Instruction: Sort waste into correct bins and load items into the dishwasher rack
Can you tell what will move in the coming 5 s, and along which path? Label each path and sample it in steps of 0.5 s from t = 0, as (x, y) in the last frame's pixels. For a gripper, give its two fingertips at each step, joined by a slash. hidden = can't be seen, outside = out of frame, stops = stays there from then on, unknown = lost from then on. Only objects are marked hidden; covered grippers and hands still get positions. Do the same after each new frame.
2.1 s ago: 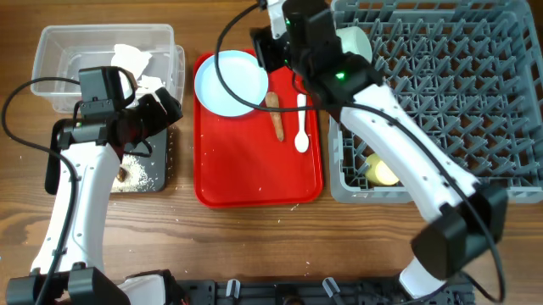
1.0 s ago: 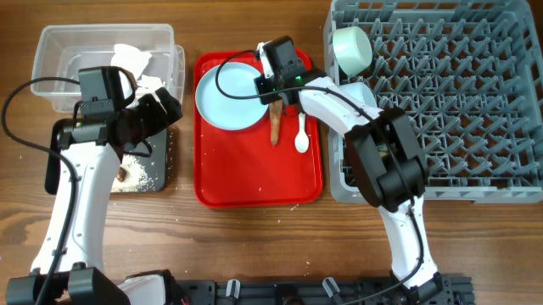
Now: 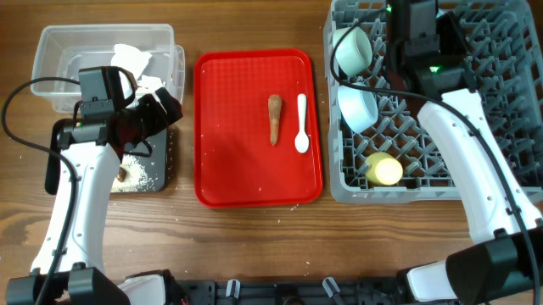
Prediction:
carrot: (275, 119) (275, 119) (275, 119) (275, 119) (275, 119) (275, 119) (275, 119) (275, 119) (273, 121) (202, 135) (149, 144)
robot's left gripper: (145, 127)/(179, 105) (145, 127)/(179, 105) (145, 127)/(179, 105) (145, 127)/(179, 105) (165, 118)/(198, 100) (216, 94)/(255, 88) (224, 84)/(262, 81) (260, 103)/(294, 110) (276, 114)/(279, 114) (233, 109)/(237, 108) (110, 153)/(112, 148)
robot's right gripper: (452, 30)/(453, 30) (436, 38)/(436, 38) (379, 35)/(429, 22) (329, 69)/(373, 53) (372, 66)/(420, 59) (372, 71)/(419, 64) (372, 73)/(419, 67) (371, 77)/(418, 71) stops

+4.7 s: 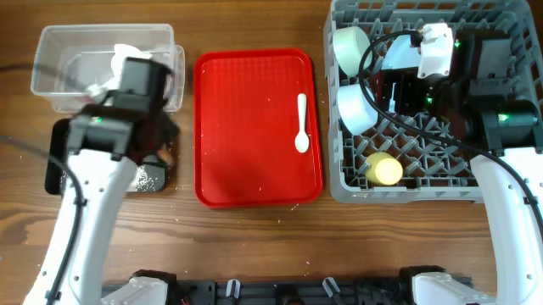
carrot: (155, 142) (145, 146) (134, 149) (126, 152) stops
white plastic spoon: (302, 125) (302, 125) (302, 125) (302, 125) (302, 125) (302, 125) (302, 125) (305, 125) (300, 124) (359, 99) (455, 122)
robot's left gripper: (155, 132)/(159, 129) (112, 155)/(113, 150) (121, 157)/(124, 145) (114, 138)/(140, 113) (183, 112)/(221, 107) (148, 120)/(187, 106) (97, 142)/(130, 115) stops
robot's right gripper: (371, 80)/(418, 74) (371, 80)/(418, 74) (371, 81)/(418, 75) (371, 79)/(418, 74) (373, 84)/(421, 76) (289, 91)/(323, 86) (296, 112)/(311, 111) (303, 121)/(309, 121) (298, 120)/(300, 119) (383, 78)/(386, 79) (452, 115)/(455, 121)

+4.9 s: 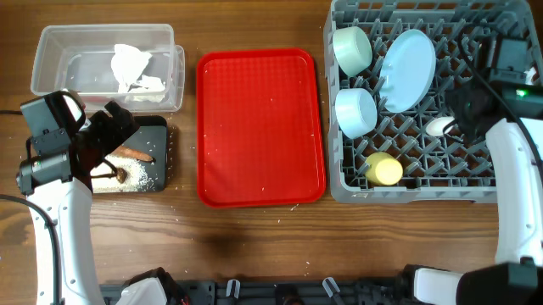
white plastic spoon: (460, 120) (435, 130) (415, 137) stops
robot's left gripper: (97, 143)/(130, 115) (97, 143)/(130, 115) (97, 143)/(130, 115) (97, 143)/(130, 115) (97, 142)/(130, 114) (97, 142)/(130, 114) (97, 142)/(130, 114) (93, 137)/(129, 111) (120, 132)/(167, 128) (134, 148)/(180, 149) (135, 152)/(181, 155)
robot's right gripper: (462, 113)/(464, 116) (408, 93)/(435, 126) (411, 129)/(455, 143) (464, 154)/(514, 183) (392, 150)/(432, 154) stops

